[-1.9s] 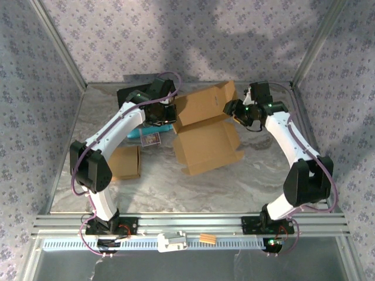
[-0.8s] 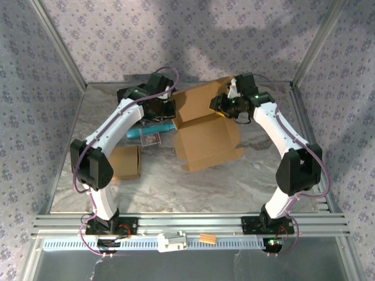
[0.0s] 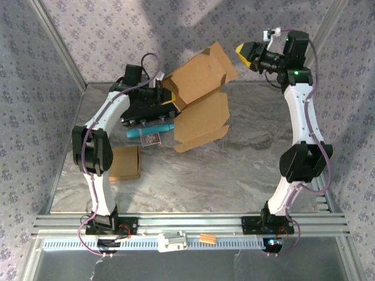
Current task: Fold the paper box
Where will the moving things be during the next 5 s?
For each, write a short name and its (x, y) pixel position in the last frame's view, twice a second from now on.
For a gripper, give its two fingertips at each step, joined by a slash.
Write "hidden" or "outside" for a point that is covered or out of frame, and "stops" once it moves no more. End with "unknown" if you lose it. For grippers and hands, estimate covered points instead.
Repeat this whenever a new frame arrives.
brown cardboard box with flaps: (199, 97) (198, 98) (195, 104) (196, 105) (199, 109) (204, 111) (210, 114) (213, 116) (214, 117) (213, 127) (210, 142)
robot's left gripper: (174, 99)/(174, 99) (174, 98)/(174, 98) (174, 98)/(174, 98) (175, 100)/(175, 100) (176, 103)/(177, 103) (176, 106)/(176, 106) (179, 109)/(180, 109) (181, 110)/(181, 110) (182, 110)/(182, 110) (181, 114)/(181, 114) (185, 136)/(187, 136)
robot's right gripper: (236, 50)/(239, 55) (219, 56)/(220, 60) (212, 67)/(215, 69) (208, 74)/(214, 75) (206, 79)/(216, 78) (212, 83)/(220, 81) (225, 84)/(225, 84) (229, 86)/(229, 86) (231, 88)/(231, 88) (230, 96)/(230, 96) (232, 126)/(233, 126)

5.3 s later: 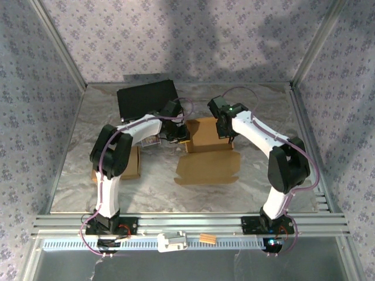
brown cardboard box with flaps: (209, 150) (209, 148) (209, 149) (209, 152) (209, 152) (214, 149) (217, 149) (218, 141) (214, 140) (218, 142) (220, 142)
robot's left gripper: (186, 141)/(188, 140) (187, 139)/(190, 138) (189, 140)/(189, 139) (186, 141)/(188, 141) (187, 141)/(187, 141) (181, 136)/(187, 135) (179, 133)/(186, 132) (164, 131)/(169, 129) (181, 144)/(185, 142) (191, 132)/(194, 129) (197, 128)/(201, 126)
robot's right gripper: (232, 132)/(232, 132) (232, 132)/(232, 132) (230, 132)/(231, 132) (230, 132)/(231, 132) (230, 132)/(230, 132) (235, 134)/(235, 134) (239, 141)/(239, 141) (243, 154)/(243, 154) (230, 159)/(231, 161) (225, 141)/(231, 150) (208, 119)/(218, 124)

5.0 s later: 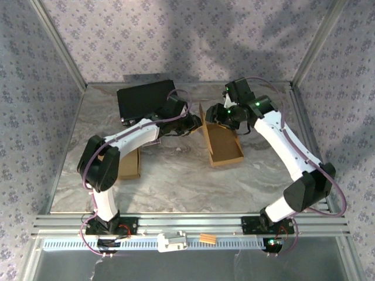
brown cardboard box with flaps: (220, 142) (221, 142) (219, 141) (212, 140) (209, 142) (211, 143) (214, 144) (209, 145) (193, 146) (193, 144) (192, 140)
robot's left gripper: (197, 128)/(201, 126) (198, 127)/(202, 125) (187, 122)/(192, 120) (163, 130)/(169, 128) (171, 138)/(177, 141) (182, 136)/(186, 140) (189, 136)/(189, 136) (183, 137)/(183, 137) (166, 133)/(166, 133) (166, 132)/(166, 132) (165, 129)/(165, 129)
robot's right gripper: (208, 119)/(218, 123) (204, 124)/(211, 126) (212, 120)/(212, 120) (214, 112)/(214, 112) (211, 117)/(211, 117) (212, 116)/(212, 116) (213, 116)/(213, 116) (212, 101)/(222, 109) (227, 120)/(236, 119) (218, 131)/(226, 127) (214, 121)/(216, 120)

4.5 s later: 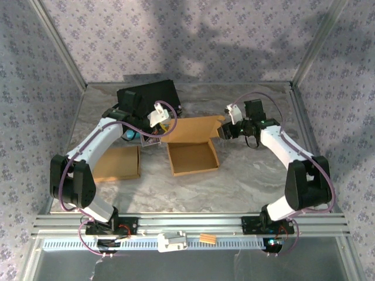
brown cardboard box with flaps: (193, 144) (192, 140) (195, 137) (198, 137) (200, 138) (200, 139) (203, 135) (206, 127) (207, 120) (208, 126) (209, 128)
robot's left gripper: (166, 132)/(166, 132) (165, 129)/(165, 130) (172, 121)/(172, 121) (177, 120)/(177, 120) (179, 121)/(179, 121) (180, 121)/(180, 121) (181, 121)/(181, 121) (187, 111)/(187, 111) (188, 114)/(188, 114) (190, 119)/(190, 119) (190, 120)/(190, 120)
robot's right gripper: (218, 131)/(226, 127) (214, 121)/(216, 120) (218, 120)/(218, 120) (222, 121)/(223, 121) (222, 125)/(225, 124) (226, 125)/(229, 125) (226, 125)/(227, 125) (229, 112)/(230, 112) (229, 115)/(229, 115) (223, 123)/(234, 127) (226, 118)/(233, 128)

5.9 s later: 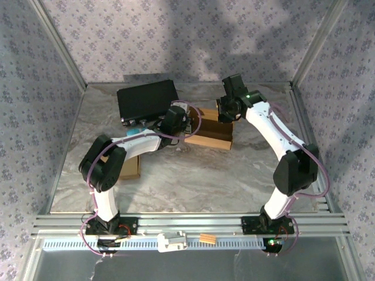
brown cardboard box with flaps: (210, 128) (211, 131) (211, 135) (210, 140) (207, 141) (206, 143) (206, 144) stops
robot's left gripper: (190, 121)/(190, 121) (190, 122)/(190, 122) (182, 129)/(189, 129) (169, 143)/(178, 142) (171, 140)/(179, 136) (181, 146)/(188, 141) (183, 147)/(188, 144) (183, 148)/(187, 146) (183, 149)/(187, 147) (179, 147)/(186, 144) (181, 153)/(187, 150)
robot's right gripper: (219, 108)/(219, 118) (219, 117)/(219, 120) (218, 124)/(218, 124) (219, 133)/(219, 134) (218, 143)/(218, 143) (218, 147)/(219, 148) (219, 135)/(228, 146) (227, 126)/(238, 132) (224, 136)/(233, 138) (225, 139)/(231, 141) (223, 139)/(232, 142)

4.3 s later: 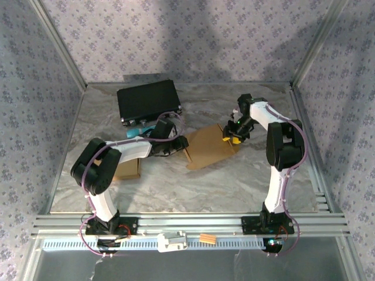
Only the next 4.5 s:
brown cardboard box with flaps: (209, 147) (207, 147) (207, 147) (205, 148) (201, 146) (200, 141) (201, 138) (204, 145) (204, 149) (203, 153)
robot's left gripper: (181, 148)/(187, 145) (181, 149)/(187, 146) (183, 153)/(188, 150) (184, 151)/(184, 150) (179, 148)/(179, 148) (176, 145)/(179, 143) (176, 132)/(184, 139) (183, 144)/(186, 158) (186, 146)/(188, 160) (185, 151)/(186, 160)
robot's right gripper: (225, 140)/(232, 142) (223, 141)/(229, 143) (225, 135)/(234, 139) (221, 137)/(231, 142) (213, 141)/(221, 149) (212, 134)/(215, 140) (214, 130)/(217, 137) (215, 138)/(218, 146) (215, 143)/(217, 151) (213, 147)/(218, 159)

